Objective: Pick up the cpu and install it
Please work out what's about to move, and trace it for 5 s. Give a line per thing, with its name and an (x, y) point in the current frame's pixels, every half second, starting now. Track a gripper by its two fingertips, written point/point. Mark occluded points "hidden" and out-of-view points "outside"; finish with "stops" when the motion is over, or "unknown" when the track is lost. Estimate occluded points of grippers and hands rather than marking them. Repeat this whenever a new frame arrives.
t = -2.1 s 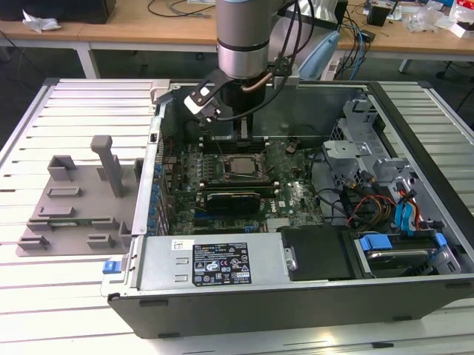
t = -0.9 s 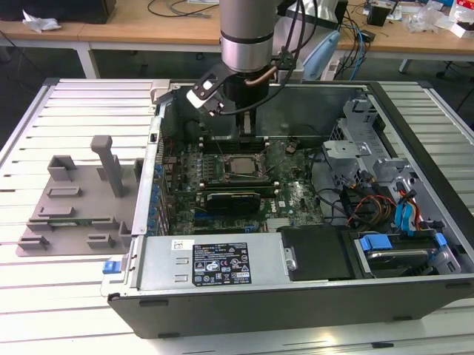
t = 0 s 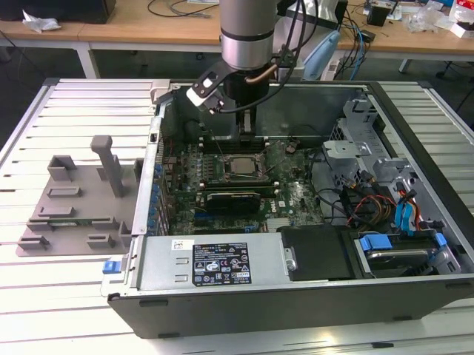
gripper: (245, 147)/(245, 147) (245, 146)/(245, 146) (245, 144)/(245, 143) (246, 139)/(246, 139) (249, 139)/(249, 139) (257, 139)/(257, 139) (265, 139)/(265, 138) (277, 138)/(277, 138) (289, 138)/(289, 138) (298, 139)/(298, 139) (297, 143)/(297, 143)

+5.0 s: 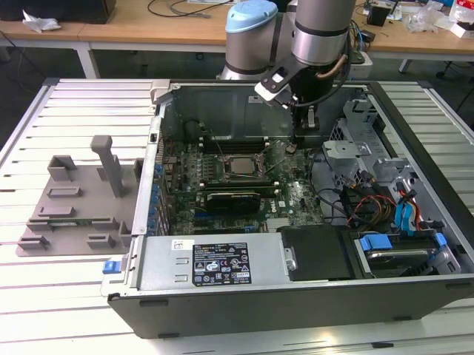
metal CPU socket locking lever: (273, 166) (273, 166) (273, 166) (273, 166) (273, 166) (272, 166) (270, 165) (266, 163) (263, 162) stops
gripper: (297, 143)/(297, 143) (296, 146)/(296, 146) (294, 152)/(294, 151) (291, 151)/(291, 151) (290, 151)/(290, 151) (287, 151)/(287, 151) (284, 151)/(284, 150) (276, 150)/(276, 149) (267, 149)/(267, 149) (264, 149)/(264, 149) (261, 149)/(261, 149)

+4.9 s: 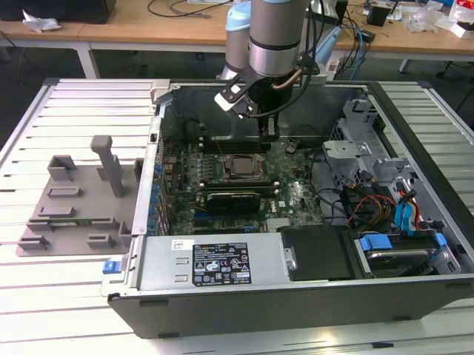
metal CPU socket locking lever: (259, 162) (258, 162) (256, 163) (254, 164) (253, 164) stops
gripper: (263, 149)/(263, 149) (258, 149)/(258, 149) (254, 150)/(254, 150) (250, 152)/(250, 152) (249, 156)/(249, 156) (248, 158)/(248, 157) stops

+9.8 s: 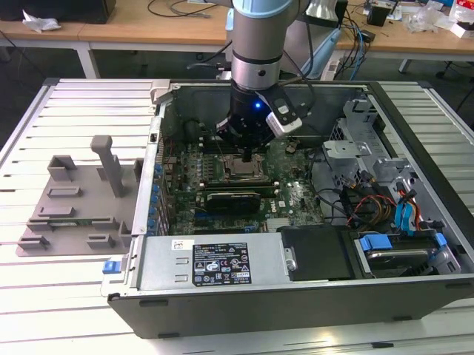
metal CPU socket locking lever: (250, 166) (250, 166) (250, 166) (250, 166) (249, 167) (248, 167) (246, 169) (244, 170) stops
gripper: (247, 160)/(247, 160) (247, 160)/(247, 160) (246, 160)/(246, 160) (244, 161)/(244, 161) (244, 161)/(244, 161) (241, 162)/(240, 162) (237, 163)/(237, 163) (234, 165)/(234, 165) (233, 166)/(232, 166) stops

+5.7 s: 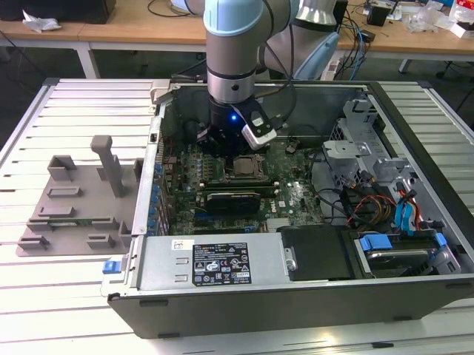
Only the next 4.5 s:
gripper: (230, 168)/(229, 168) (230, 169)/(229, 169) (230, 169)/(229, 169) (230, 167)/(230, 167) (229, 168)/(229, 168) (229, 169)/(229, 169) (229, 169)/(229, 169) (229, 168)/(229, 168) (229, 164)/(229, 164) (230, 159)/(229, 159)

